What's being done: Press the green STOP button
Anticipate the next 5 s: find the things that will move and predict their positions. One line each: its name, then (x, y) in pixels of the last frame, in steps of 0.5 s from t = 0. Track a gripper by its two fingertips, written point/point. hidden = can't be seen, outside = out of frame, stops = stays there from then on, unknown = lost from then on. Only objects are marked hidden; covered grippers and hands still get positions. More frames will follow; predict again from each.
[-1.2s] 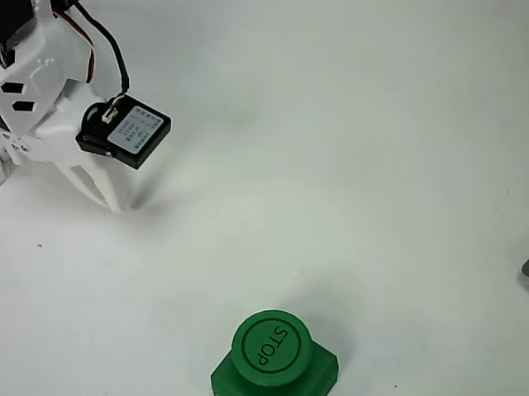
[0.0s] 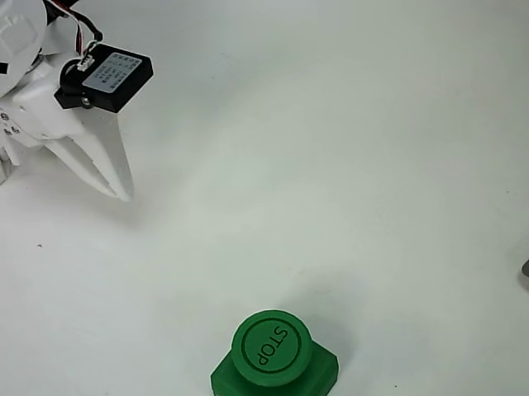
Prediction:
white robot gripper: (129, 200)/(118, 197) (135, 230)/(124, 226) (180, 274)/(169, 269) (220, 316)/(207, 309) (241, 340)/(228, 332) (276, 340)/(262, 332) (306, 335)/(290, 328) (291, 335)/(277, 326) (288, 331)/(275, 322) (283, 334)/(271, 325) (280, 341)/(268, 331)

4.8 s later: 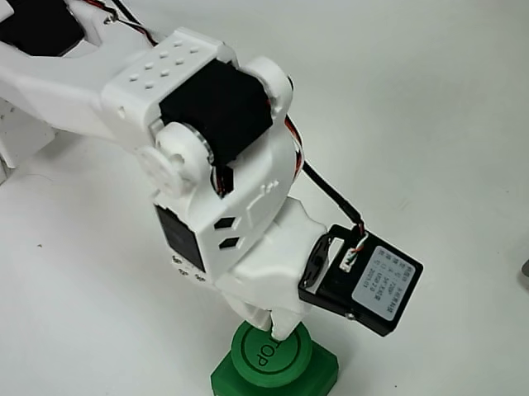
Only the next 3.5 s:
white robot gripper: (279, 340)/(268, 331) (281, 342)/(269, 332) (281, 343)/(269, 334) (281, 344)/(269, 335) (278, 341)/(267, 332) (274, 335)/(262, 327) (264, 328)/(251, 319) (255, 318)/(243, 309)

